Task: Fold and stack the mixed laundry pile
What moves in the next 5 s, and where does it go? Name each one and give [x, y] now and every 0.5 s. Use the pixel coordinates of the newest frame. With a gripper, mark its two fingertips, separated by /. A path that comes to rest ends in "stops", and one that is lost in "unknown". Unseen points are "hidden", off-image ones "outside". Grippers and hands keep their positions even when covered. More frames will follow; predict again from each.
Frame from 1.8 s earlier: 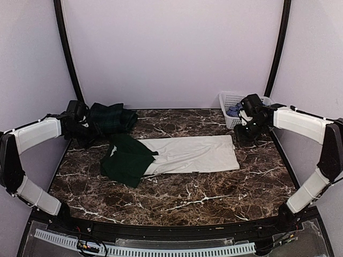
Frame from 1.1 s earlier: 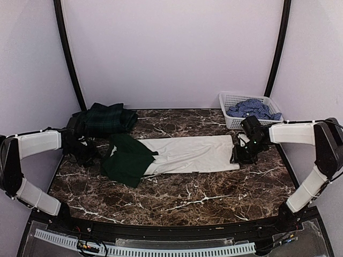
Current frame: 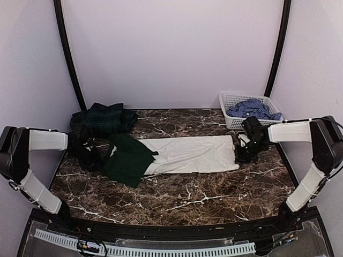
white and green T-shirt: [167, 157] [168, 157] [168, 160] [167, 163] [167, 164] [167, 165] [167, 165] [167, 165] [166, 164] [165, 162] [165, 161]
robot's left gripper: [99, 168]/[104, 164] [102, 165]/[102, 165] [96, 164]/[97, 164] [93, 170]/[94, 169] [86, 144]/[100, 136] [107, 153]/[116, 152] [109, 158]/[115, 158] [111, 161]/[115, 161] [110, 156]/[110, 156] [105, 149]/[105, 149] [97, 149]/[106, 147]
robot's right gripper: [235, 162]/[236, 162] [238, 162]/[238, 162] [239, 167]/[240, 167] [240, 175]/[241, 175] [229, 159]/[245, 159] [214, 158]/[228, 156] [213, 168]/[226, 166] [212, 172]/[226, 170] stops

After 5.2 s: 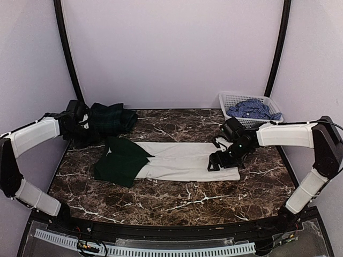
robot's left gripper: [92, 144]/[102, 141] [97, 171]/[105, 166] [98, 171]/[105, 166] [97, 171]/[104, 165] [96, 171]/[103, 166] [96, 171]/[103, 166] [97, 172]/[103, 168] [100, 173]/[103, 171] [101, 156]/[102, 156] [111, 144]/[111, 143] [115, 141]/[116, 140]
robot's right gripper: [208, 170]/[223, 167] [157, 169]/[170, 165] [129, 181]/[139, 177] [125, 193]/[133, 189] [123, 188]/[132, 186] [126, 185]/[135, 183] [130, 185]/[131, 185] [130, 185]/[130, 185] [128, 167]/[128, 167] [140, 147]/[140, 147] [145, 145]/[145, 145]

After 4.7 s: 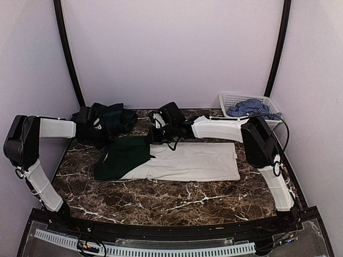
white and green T-shirt: [167, 160] [167, 160] [167, 161] [167, 161] [166, 160] [164, 177] [167, 185] [183, 180] [193, 177] [193, 177] [190, 176]
robot's left gripper: [115, 140]/[116, 139] [114, 145]/[115, 144] [99, 143]/[108, 137] [108, 154]/[117, 150] [116, 171]/[126, 168] [115, 163]/[125, 160] [116, 173]/[127, 171] [151, 155]/[161, 154] [158, 122]/[168, 121] [151, 144]/[161, 144] [152, 148]/[162, 149]
robot's right gripper: [145, 142]/[145, 142] [144, 154]/[145, 154] [152, 156]/[165, 155] [179, 167]/[193, 164] [190, 171]/[203, 168] [179, 195]/[192, 192] [183, 191]/[198, 187] [201, 181]/[216, 178] [201, 190]/[213, 187] [220, 200]/[230, 199] [215, 204]/[222, 203]

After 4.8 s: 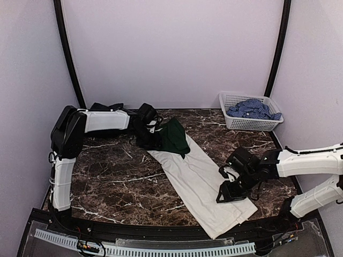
white and green T-shirt: [193, 177] [185, 173] [177, 169] stops
robot's left gripper: [152, 148]/[162, 149] [156, 135]/[164, 135] [145, 120]/[155, 119] [139, 133]/[152, 135] [149, 197]/[156, 203] [159, 209]/[164, 217] [157, 213]/[159, 218] [154, 213]/[155, 216] [153, 214]/[153, 216] [152, 214]/[152, 214] [149, 216]/[150, 216]
robot's right gripper: [217, 201]/[226, 200] [196, 204]/[202, 203] [161, 189]/[173, 185] [193, 180]/[204, 177] [200, 199]/[209, 198] [197, 201]/[204, 201] [195, 201]/[198, 200] stops

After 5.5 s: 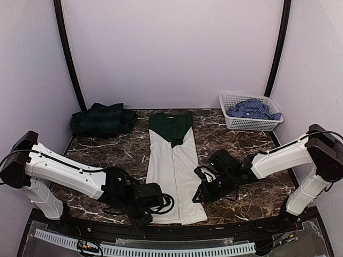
white and green T-shirt: [174, 171] [173, 171] [173, 172] [173, 168] [173, 164] [173, 151] [173, 145] stops
robot's left gripper: [145, 217]/[147, 223] [136, 212]/[145, 219] [136, 220]/[144, 222] [145, 220]/[147, 220] [153, 205]/[154, 205] [151, 162]/[151, 161] [152, 142]/[152, 141] [150, 142]/[156, 140] [138, 130]/[146, 126] [149, 135]/[154, 132] [158, 146]/[163, 142]
robot's right gripper: [193, 201]/[198, 201] [206, 207]/[213, 207] [201, 220]/[208, 220] [200, 222]/[202, 222] [195, 208]/[196, 208] [195, 162]/[195, 162] [191, 141]/[191, 141] [189, 144]/[196, 145] [191, 137]/[203, 140] [185, 138]/[193, 141] [177, 147]/[185, 151]

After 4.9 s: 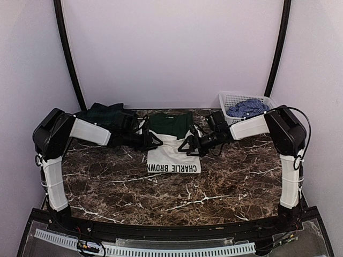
white and green T-shirt: [173, 143] [173, 143] [173, 143] [173, 143] [173, 143] [173, 143] [172, 144] [172, 148] [171, 155] [172, 155] [172, 149]
robot's left gripper: [157, 147]/[162, 144] [158, 135]/[162, 132] [146, 137]/[151, 132] [139, 149]/[145, 146] [144, 171]/[150, 169] [148, 174]/[152, 172] [150, 172]/[151, 172] [149, 176]/[149, 176] [143, 181]/[143, 181] [140, 153]/[141, 153] [147, 135]/[147, 135]
robot's right gripper: [179, 150]/[187, 154] [178, 132]/[185, 137] [186, 131]/[195, 135] [198, 151]/[205, 154] [194, 168]/[201, 171] [194, 170]/[197, 171] [194, 170]/[196, 171] [197, 175]/[197, 175] [204, 175]/[204, 175] [201, 149]/[201, 149] [196, 135]/[197, 135]

